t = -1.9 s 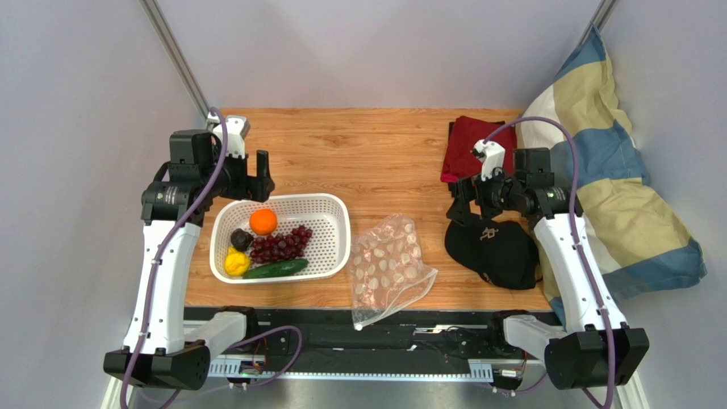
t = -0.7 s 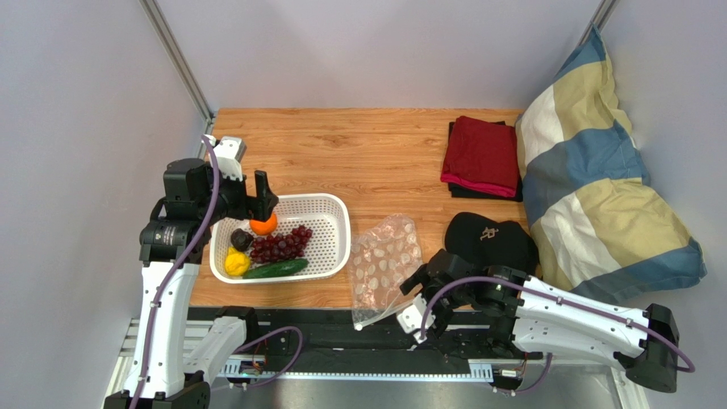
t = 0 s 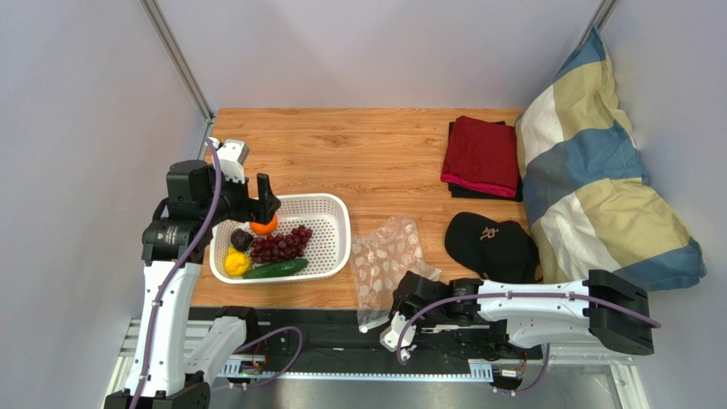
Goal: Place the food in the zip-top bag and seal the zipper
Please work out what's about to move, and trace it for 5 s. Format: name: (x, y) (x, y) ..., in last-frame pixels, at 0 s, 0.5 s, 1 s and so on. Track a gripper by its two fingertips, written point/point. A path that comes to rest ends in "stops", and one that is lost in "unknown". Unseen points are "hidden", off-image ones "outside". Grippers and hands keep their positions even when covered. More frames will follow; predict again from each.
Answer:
clear dotted zip-top bag: (390, 270) (400, 246) (402, 222) (392, 227) (382, 224) (380, 223) (388, 224) (386, 227) (381, 226) (373, 222) (370, 222)
bunch of red grapes: (279, 245) (279, 245) (279, 245) (279, 245) (279, 245) (279, 245) (279, 245) (279, 245) (279, 245) (282, 244) (310, 218)
robot's left gripper: (247, 195)/(279, 201) (261, 186)/(290, 194) (301, 186)/(323, 188) (355, 210)/(375, 210) (360, 210)/(360, 210) (347, 205)/(347, 205) (333, 206)/(348, 208) (295, 209)/(312, 232) (297, 228)/(305, 255) (299, 239)/(301, 246) (311, 196)/(311, 196)
robot's right gripper: (398, 299)/(394, 295) (400, 258)/(400, 258) (396, 204)/(396, 204) (386, 207)/(386, 207) (394, 206)/(405, 205) (408, 206)/(408, 206) (418, 209)/(418, 209) (408, 218)/(408, 218) (398, 213)/(398, 213) (390, 210)/(390, 210) (384, 208)/(384, 208)

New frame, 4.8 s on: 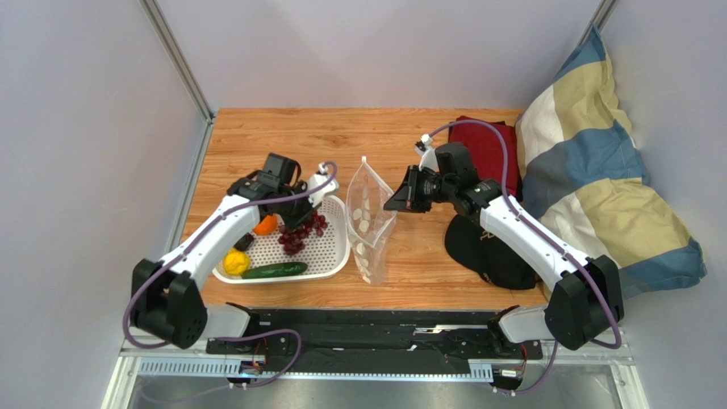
clear dotted zip-top bag: (370, 220) (370, 225) (370, 229) (370, 231) (368, 233) (366, 235) (371, 239) (379, 243) stops
bunch of red grapes: (301, 233) (331, 184) (360, 197) (368, 186) (378, 184) (372, 206) (362, 224) (363, 230) stops
robot's left gripper: (308, 222)/(308, 222) (330, 162)/(330, 162) (375, 174)/(375, 174) (368, 198)/(368, 198) (380, 155)/(380, 155) (376, 204)/(376, 204) (358, 214)/(360, 218) (331, 188)/(347, 209) (325, 224)/(332, 228) (340, 219)/(347, 223) (348, 201)/(355, 208)
robot's right gripper: (385, 207)/(385, 207) (385, 216)/(385, 216) (383, 217)/(383, 217) (383, 217)/(383, 217) (377, 218)/(377, 218) (376, 219)/(376, 219) (385, 216)/(385, 216) (382, 221)/(382, 221) (387, 224)/(387, 224) stops

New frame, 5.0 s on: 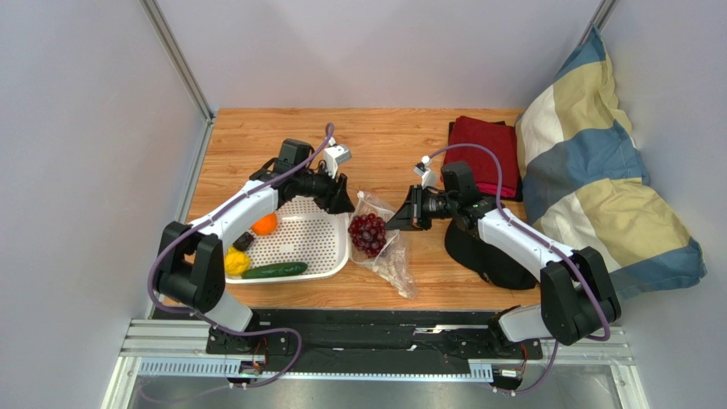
clear dotted zip-top bag: (379, 242) (379, 236) (377, 230) (374, 228) (374, 229) (373, 229) (374, 231) (375, 231) stops
bunch of red grapes: (367, 233) (368, 229) (374, 231) (379, 237) (377, 239) (378, 239) (381, 247) (385, 250) stops
orange: (264, 222) (264, 222) (264, 222) (264, 222) (264, 222) (264, 222) (264, 222) (264, 222) (264, 222) (267, 222) (303, 194)
robot's left gripper: (348, 202)/(355, 209) (360, 209)/(360, 209) (350, 191)/(350, 191) (345, 209)/(345, 209) (346, 211)/(346, 211) (347, 208)/(347, 208) (338, 194)/(342, 196) (270, 180)/(297, 191) (253, 214)/(283, 215) (254, 221)/(283, 219) (277, 205)/(300, 208)
robot's right gripper: (385, 226)/(385, 226) (385, 226)/(385, 226) (393, 217)/(393, 217) (395, 221)/(401, 221) (399, 219)/(412, 216) (401, 220)/(402, 220) (391, 226)/(391, 226) (391, 216)/(391, 216) (395, 215)/(395, 215) stops

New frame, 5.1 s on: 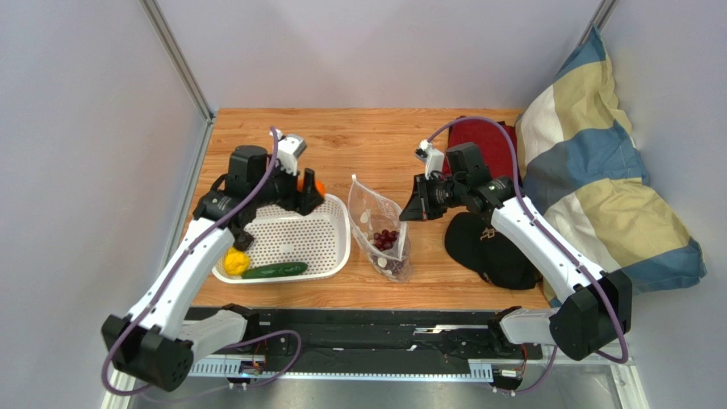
orange: (311, 187) (367, 204) (374, 231) (373, 237) stops
dark purple fruit: (242, 240) (242, 240) (242, 240) (242, 240) (242, 240) (243, 242) (287, 197) (348, 207) (376, 217) stops
robot's left gripper: (301, 189)/(322, 198) (369, 196)/(383, 214) (319, 178)/(339, 198) (242, 226)/(266, 227) (234, 233)/(258, 237) (244, 236)/(255, 239) (285, 188)/(290, 191) (369, 183)/(373, 191) (319, 176)/(333, 198) (270, 237)/(274, 254) (273, 257)/(275, 271)

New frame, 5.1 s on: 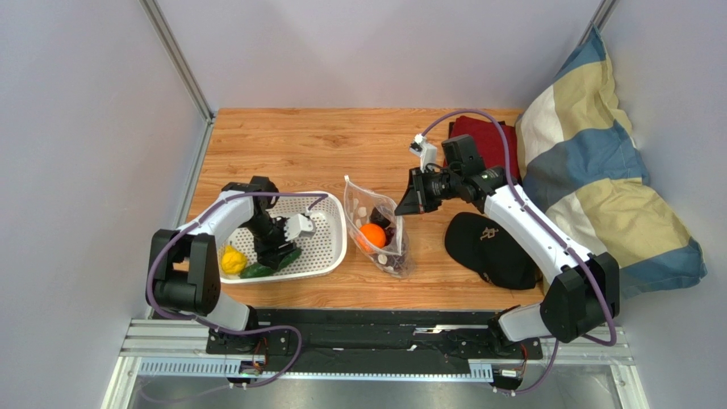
green cucumber: (271, 265) (286, 238) (327, 184) (372, 199) (379, 216) (383, 219) stops
yellow pear: (233, 261) (233, 256) (233, 256) (233, 256) (233, 256) (233, 256) (233, 256) (231, 251) (278, 214) (352, 201) (365, 220)
robot's left gripper: (275, 255)/(277, 269) (285, 234)/(287, 246) (318, 170)/(324, 184) (388, 190)/(391, 207) (363, 171)/(364, 206) (278, 198)/(284, 228) (245, 235)/(248, 262) (237, 244)/(238, 264) (279, 196)/(279, 197) (370, 194)/(369, 202) (359, 170)/(364, 200)

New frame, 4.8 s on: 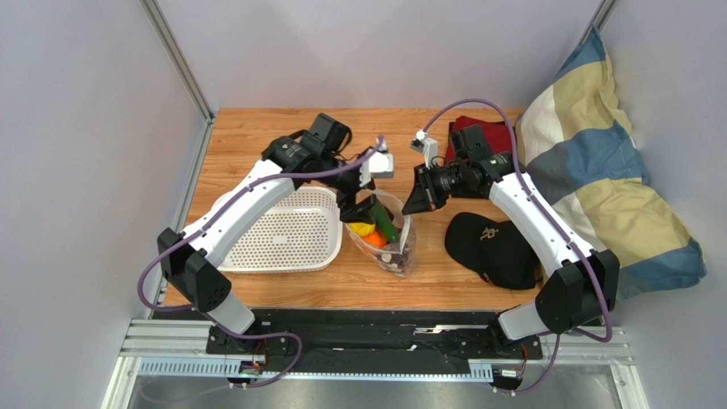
clear dotted zip-top bag: (382, 229) (392, 231) (395, 231) (401, 233) stops
bunch of red grapes: (393, 253) (399, 254) (401, 254) (409, 253) stops
orange: (375, 237) (382, 240) (382, 240) (388, 245) (398, 254) stops
green cucumber: (384, 220) (395, 220) (399, 220) (402, 220) stops
yellow pear: (362, 224) (371, 211) (375, 210) (379, 217) (380, 236) (381, 233) (381, 233) (380, 233) (380, 233) (376, 234) (372, 233)
robot's left gripper: (374, 190)/(375, 221) (342, 164)/(346, 190) (362, 185)/(359, 210) (376, 200)/(373, 214) (372, 219)/(370, 228) (374, 220)/(374, 220) stops
robot's right gripper: (403, 211)/(403, 211) (416, 215)/(416, 215) (420, 212)/(420, 212) (420, 205)/(420, 205) (416, 200)/(416, 200) (413, 207)/(415, 190) (386, 197)/(388, 178) (372, 212)/(373, 197) (367, 215)/(367, 202) (367, 209)/(367, 208) (368, 209)/(368, 209)

